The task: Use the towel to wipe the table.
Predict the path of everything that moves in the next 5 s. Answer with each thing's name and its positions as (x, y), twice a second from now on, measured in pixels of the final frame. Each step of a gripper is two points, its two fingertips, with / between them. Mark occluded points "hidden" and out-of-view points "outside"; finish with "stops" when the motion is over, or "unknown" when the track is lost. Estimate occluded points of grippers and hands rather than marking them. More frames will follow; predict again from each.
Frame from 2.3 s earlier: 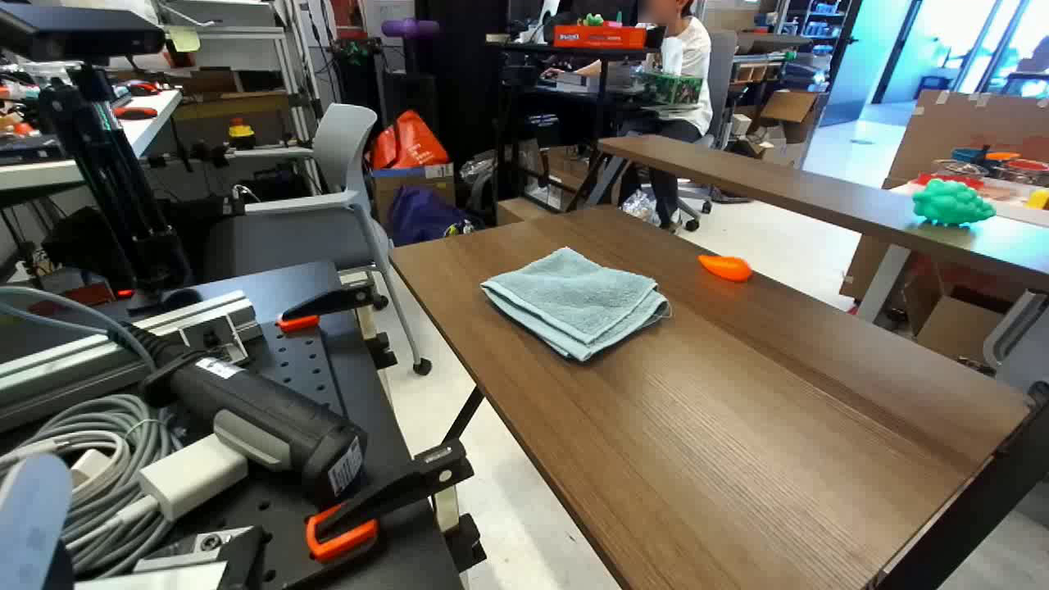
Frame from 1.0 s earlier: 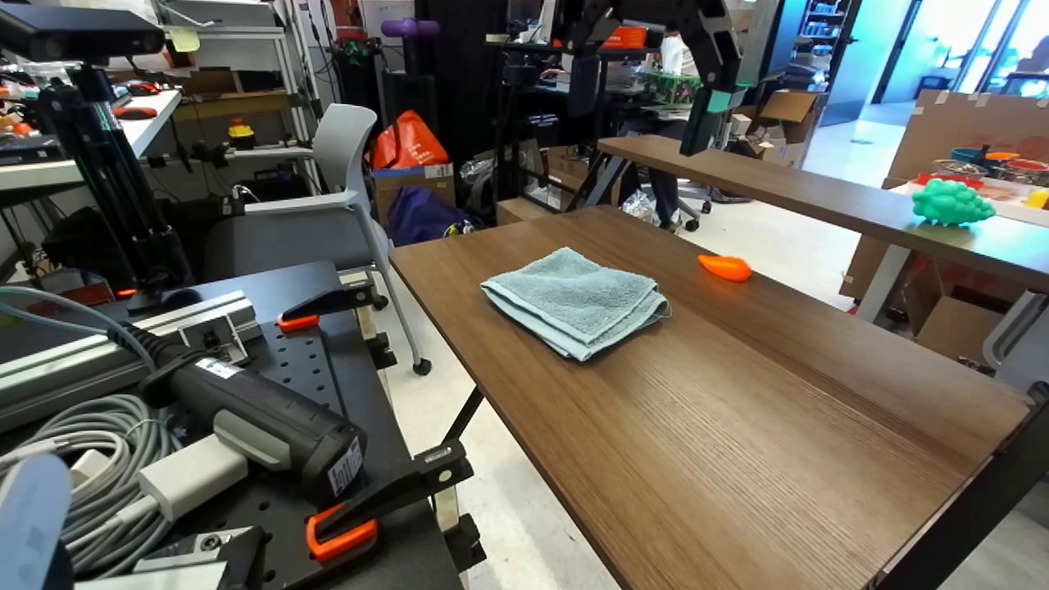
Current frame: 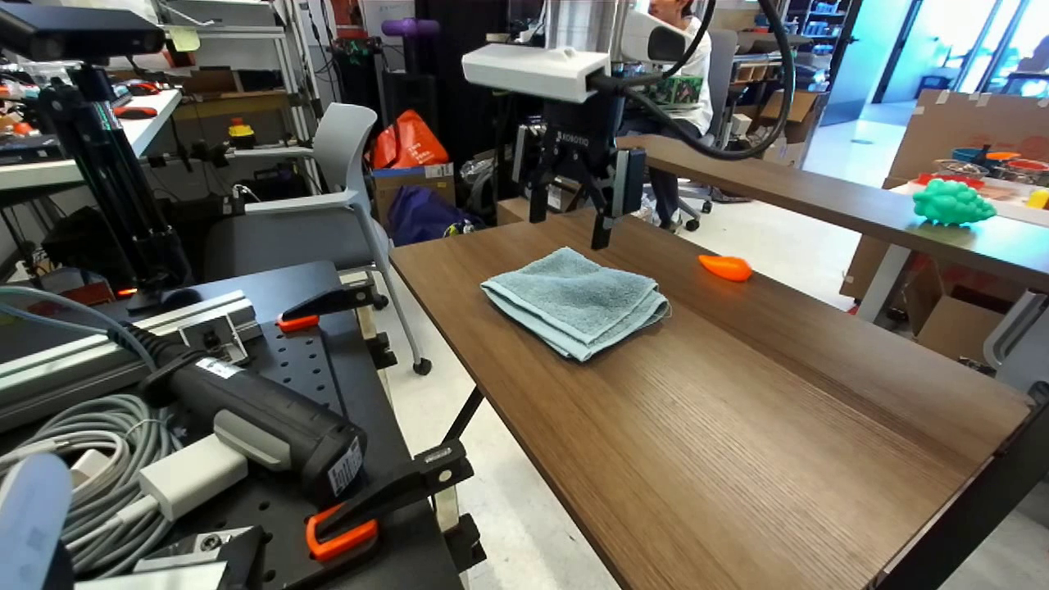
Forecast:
light blue folded towel: (575, 302) (575, 302) (575, 302) (575, 302) (572, 300) (597, 306) (627, 309) (551, 264) (534, 244) (597, 256) (556, 261)
gripper: (598, 246)/(540, 222) (595, 259)/(538, 234) (587, 282)/(536, 258) (585, 308)/(538, 281) (580, 311)/(537, 281) (597, 323)/(559, 288) (630, 347)/(599, 306) (554, 291)/(519, 266) (543, 267)/(504, 253) (607, 281)/(567, 263) (588, 289)/(541, 271)

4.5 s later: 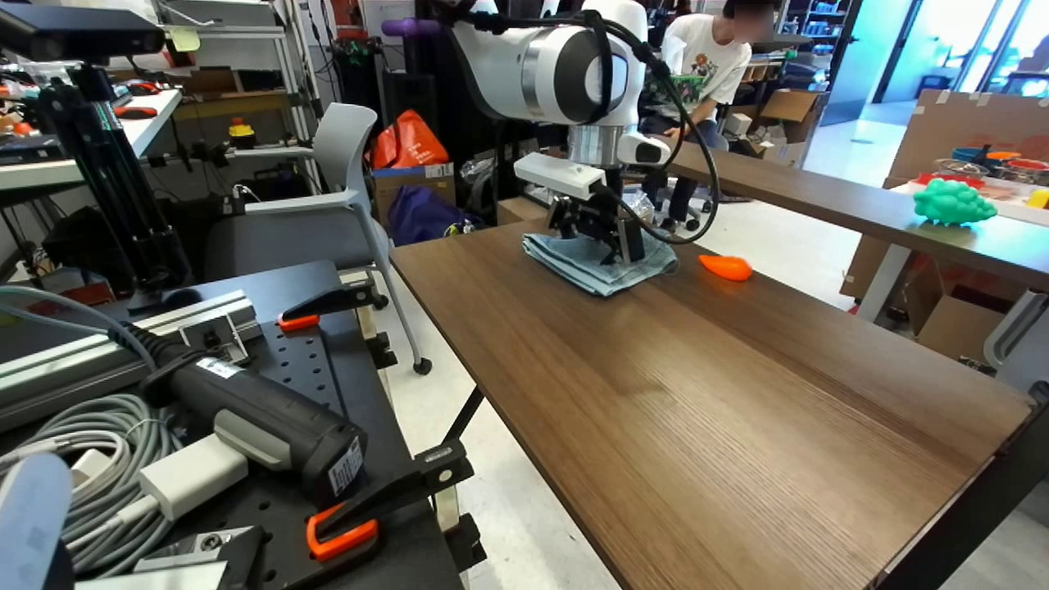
light blue folded towel: (601, 257) (553, 261) (505, 265) (524, 290) (554, 319) (578, 343) (531, 306) (551, 336) (573, 358) (627, 415) (674, 465)
gripper: (608, 282)/(568, 264) (585, 290)/(538, 272) (525, 288)/(473, 274) (507, 283)/(456, 271) (586, 343)/(534, 316) (579, 376)/(535, 337) (529, 328)/(489, 300) (549, 368)/(520, 331) (559, 377)/(534, 337) (607, 395)/(593, 355) (654, 480)/(655, 426)

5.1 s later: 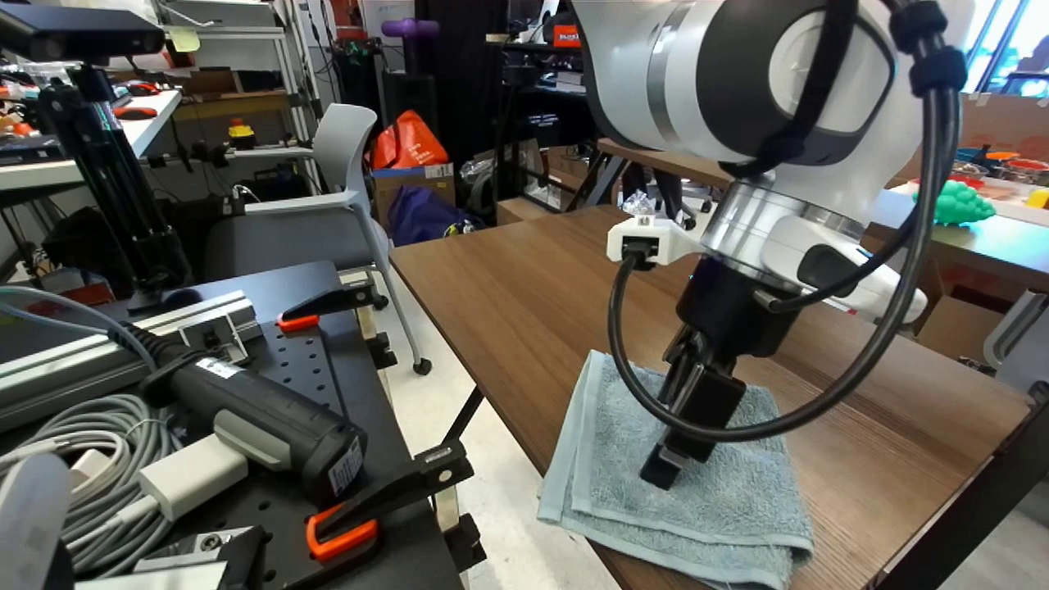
light blue folded towel: (677, 469) (694, 470) (856, 493) (882, 459) (888, 432) (874, 423) (874, 423) (874, 423) (872, 422) (865, 418) (822, 392)
gripper: (655, 481)/(656, 427) (665, 475)/(670, 424) (819, 516)/(838, 453) (881, 485)/(903, 421) (800, 372)/(812, 322) (811, 361)/(817, 308) (904, 385)/(910, 328) (895, 405)/(905, 348) (862, 452)/(884, 392) (841, 468)/(863, 408) (764, 432)/(782, 383)

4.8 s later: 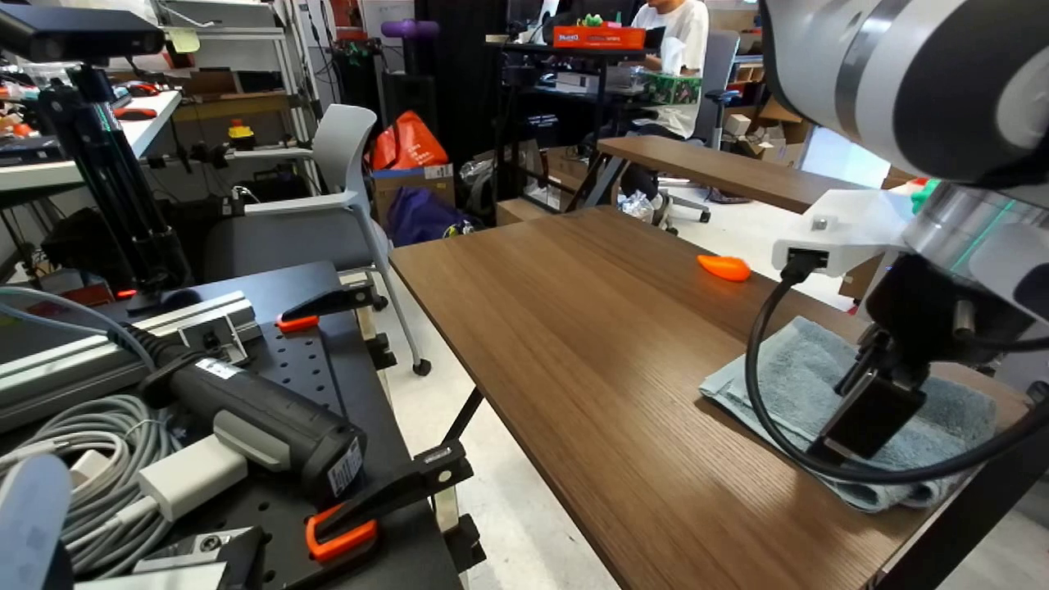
light blue folded towel: (854, 411) (774, 363) (761, 353) (805, 367) (826, 370) (828, 370) (839, 373) (841, 386) (813, 395) (763, 387) (713, 380)
gripper: (821, 461)/(842, 404) (712, 394)/(724, 352) (779, 401)/(794, 358) (846, 461)/(871, 412) (879, 416)/(903, 369) (884, 311)/(902, 271) (842, 393)/(858, 350) (858, 407)/(874, 362) (818, 417)/(819, 369) (692, 377)/(683, 333) (701, 385)/(702, 342)

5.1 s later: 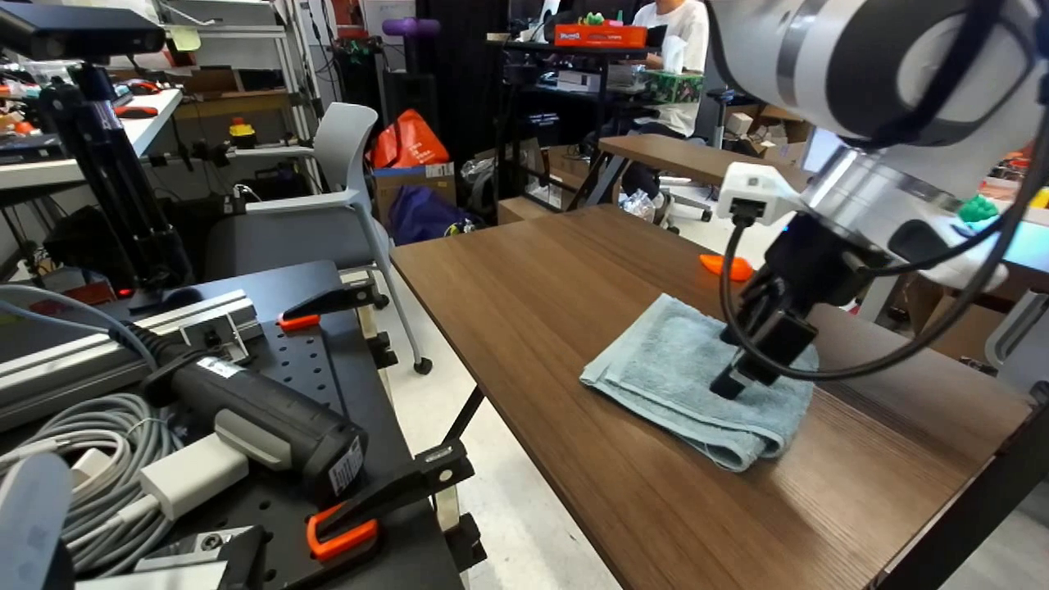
light blue folded towel: (706, 379) (747, 406) (708, 374) (698, 356) (732, 365) (747, 369) (750, 368) (712, 346) (643, 311) (610, 294) (600, 285)
gripper: (716, 394)/(720, 349) (801, 456)/(813, 399) (718, 412)/(719, 370) (698, 387)/(695, 350) (768, 393)/(766, 352) (770, 394)/(769, 353) (787, 397)/(786, 358) (755, 374)/(746, 352) (654, 318)/(640, 302) (641, 315)/(612, 293) (619, 301)/(586, 278)

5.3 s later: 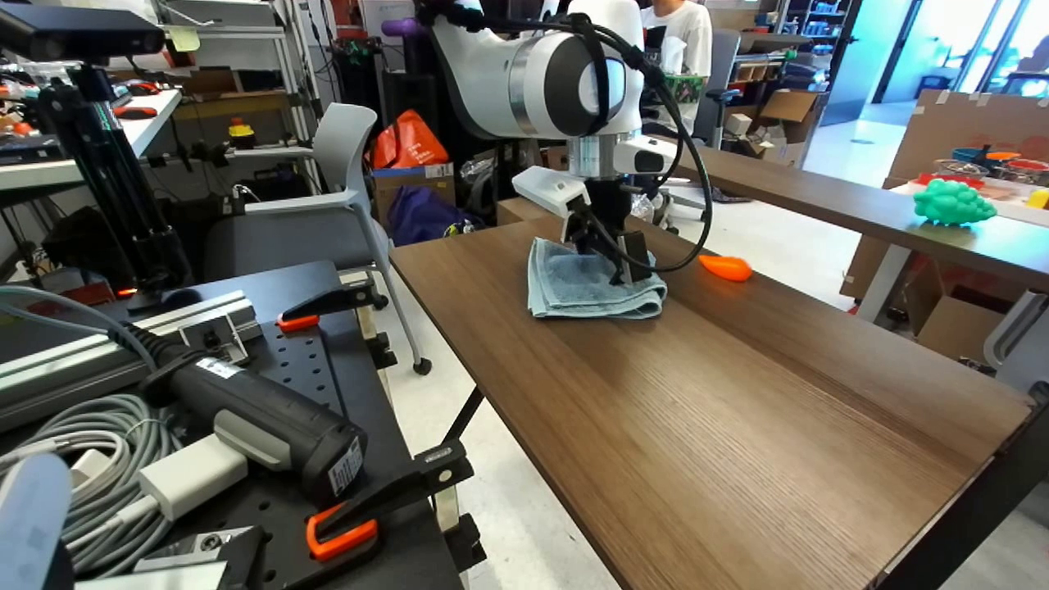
light blue folded towel: (595, 280) (603, 267) (610, 254) (598, 245) (573, 238) (566, 246) (600, 293) (637, 336) (666, 351) (696, 366) (733, 392)
gripper: (620, 301)/(586, 278) (616, 297)/(589, 269) (622, 269)/(600, 240) (660, 276)/(643, 241) (619, 255)/(596, 226) (574, 256)/(547, 228) (638, 310)/(613, 274) (649, 355)/(638, 317) (649, 361)/(642, 322) (662, 374)/(663, 338) (764, 466)/(779, 423)

